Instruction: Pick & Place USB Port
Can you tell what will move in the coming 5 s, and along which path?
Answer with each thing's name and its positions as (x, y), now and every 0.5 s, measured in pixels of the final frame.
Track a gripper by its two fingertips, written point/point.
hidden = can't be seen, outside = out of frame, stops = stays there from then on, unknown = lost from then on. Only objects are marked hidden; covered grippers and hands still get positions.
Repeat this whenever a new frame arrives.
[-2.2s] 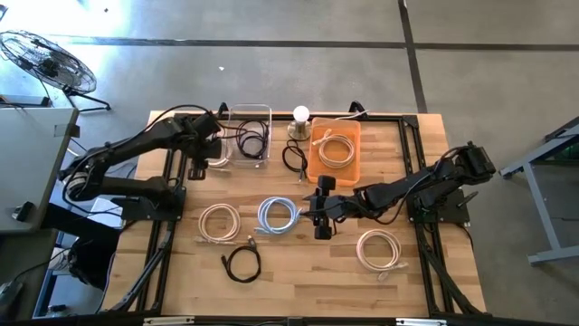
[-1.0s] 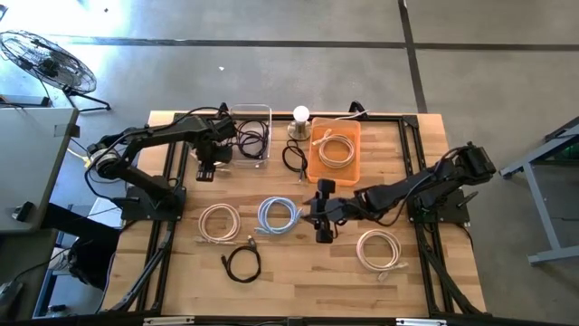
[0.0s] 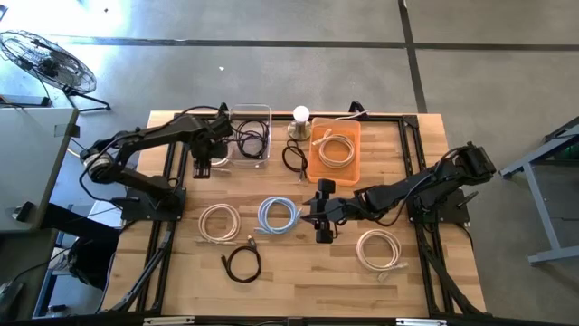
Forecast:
robot's left gripper: (204, 155)/(204, 164) (204, 141)/(206, 148) (208, 135)/(212, 142) (208, 143)/(212, 149) (206, 140)/(210, 147) (205, 138)/(209, 145) (206, 141)/(207, 143) (205, 143)/(205, 143) (205, 143)/(205, 143) (201, 139)/(201, 139) (197, 131)/(197, 131)

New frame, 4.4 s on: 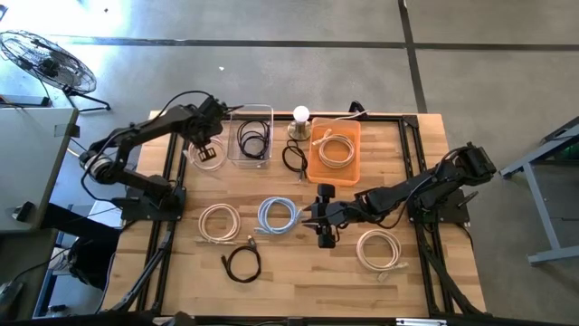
coiled white cable: (207, 152) (205, 148) (205, 153) (210, 168) (216, 183) (228, 200) (243, 210) (256, 215) (270, 221) stops
robot's left gripper: (202, 140)/(202, 140) (198, 133)/(198, 133) (205, 132)/(205, 132) (212, 147)/(212, 147) (224, 162)/(224, 162) (243, 184)/(243, 184) (260, 195)/(260, 195) (280, 202)/(280, 202) (286, 205)/(286, 205) stops
robot's right gripper: (303, 225)/(303, 212) (304, 227)/(303, 213) (302, 232)/(301, 219) (299, 256)/(293, 242) (292, 235)/(291, 221) (288, 231)/(287, 217) (286, 221)/(285, 206) (285, 215)/(285, 200) stops

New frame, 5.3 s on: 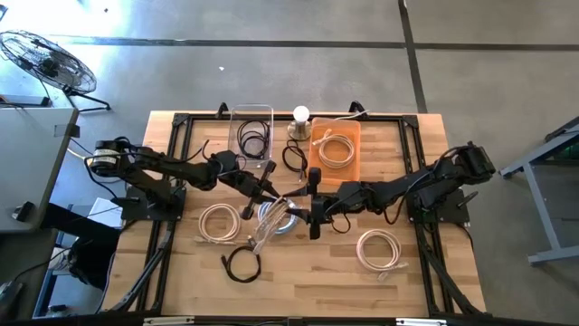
coiled white cable: (271, 222) (276, 218) (279, 216) (279, 212) (284, 214) (308, 165) (324, 141) (338, 122) (341, 125) (335, 143) (334, 152)
robot's left gripper: (287, 203)/(287, 203) (287, 202)/(287, 202) (289, 199)/(288, 202) (291, 186)/(288, 195) (287, 175)/(286, 184) (283, 164)/(283, 172) (269, 162)/(269, 171) (260, 164)/(260, 173) stops
robot's right gripper: (283, 210)/(283, 198) (283, 203)/(283, 202) (284, 201)/(284, 201) (285, 206)/(285, 206) (294, 208)/(294, 208) (318, 168)/(318, 168) (330, 143)/(330, 143) (343, 126)/(344, 126) (355, 113)/(355, 113) (343, 133)/(343, 133) (338, 141)/(341, 140)

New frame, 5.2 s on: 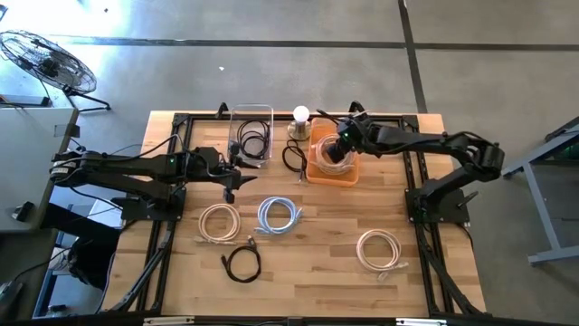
robot's left gripper: (258, 168)/(257, 176) (258, 170)/(256, 179) (257, 174)/(256, 182) (255, 181)/(252, 189) stops
robot's right gripper: (338, 140)/(343, 137) (323, 145)/(329, 136) (320, 204)/(318, 192) (335, 225)/(336, 217) (349, 249)/(351, 243) (357, 269)/(362, 264) (369, 268)/(375, 264) (368, 265)/(374, 261) (366, 269)/(372, 264) (367, 269)/(373, 264) (358, 257)/(364, 253)

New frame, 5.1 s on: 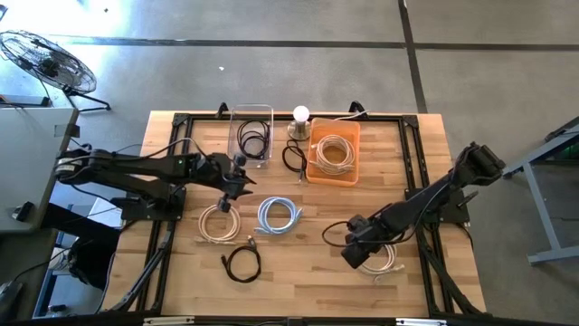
coiled white cable: (375, 254) (375, 253) (375, 253) (370, 248) (358, 235) (345, 223) (327, 212) (326, 165) (336, 132) (336, 137) (333, 148)
robot's right gripper: (358, 257)/(364, 252) (355, 254)/(361, 250) (355, 255)/(361, 251) (353, 264)/(358, 259) (340, 254)/(344, 248) (335, 241)/(336, 240) (319, 237)/(319, 236) (313, 190)/(313, 190) (324, 151)/(325, 150) (319, 155)/(322, 151) (306, 156)/(313, 145)

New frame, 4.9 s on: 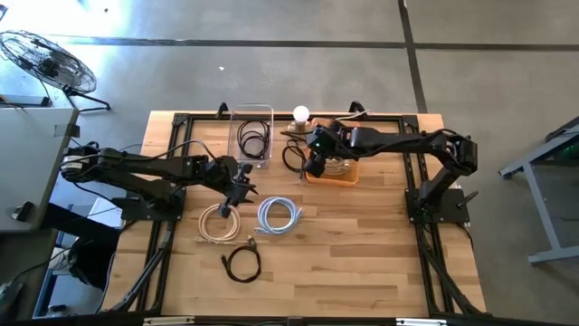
coiled black cable: (295, 158) (295, 158) (295, 158) (295, 158) (295, 158) (295, 158) (296, 158) (297, 158) (294, 161) (288, 171) (285, 189)
robot's left gripper: (258, 194)/(254, 201) (259, 193)/(255, 201) (261, 192)/(257, 200) (256, 192)/(252, 200) (255, 191)/(251, 198) (255, 191)/(251, 198) (256, 190)/(252, 198) (256, 190)/(252, 198) (256, 190)/(252, 198) (263, 187)/(260, 195) (267, 183)/(264, 191)
robot's right gripper: (311, 154)/(317, 143) (296, 160)/(301, 149) (285, 156)/(289, 145) (292, 154)/(296, 144) (296, 160)/(300, 149) (297, 165)/(301, 155) (301, 160)/(302, 157) (304, 156)/(304, 156) (301, 159)/(301, 159) (297, 165)/(297, 165) (294, 186)/(294, 186)

